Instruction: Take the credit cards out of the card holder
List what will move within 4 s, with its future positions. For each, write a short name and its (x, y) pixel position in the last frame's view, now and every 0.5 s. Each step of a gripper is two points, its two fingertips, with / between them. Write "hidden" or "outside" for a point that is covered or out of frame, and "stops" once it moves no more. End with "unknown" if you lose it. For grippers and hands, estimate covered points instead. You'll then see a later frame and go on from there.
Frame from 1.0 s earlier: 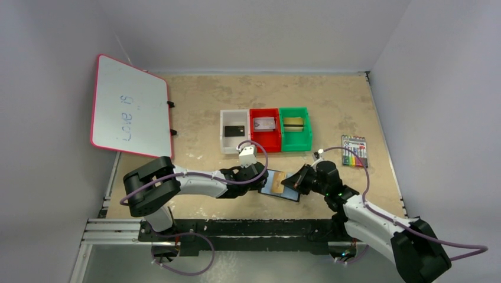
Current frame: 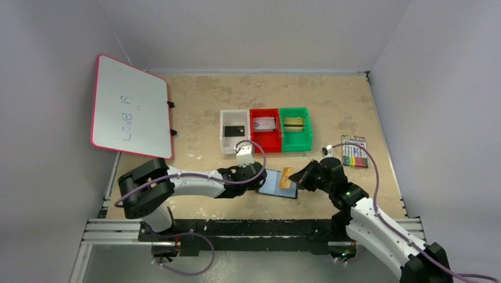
gold credit card: (287, 177) (297, 140) (304, 117) hidden hidden hidden hidden hidden hidden
robot's left gripper: (258, 180)/(258, 180) (251, 175)/(256, 174) (227, 173)/(241, 170) (212, 172)/(228, 168) (204, 174)/(222, 169) stops
robot's right gripper: (290, 176)/(290, 176) (305, 142)/(305, 142) (306, 118)/(306, 118) (301, 113)/(301, 113) (296, 117)/(296, 117) (295, 116)/(295, 116) (294, 117)/(295, 113) stops

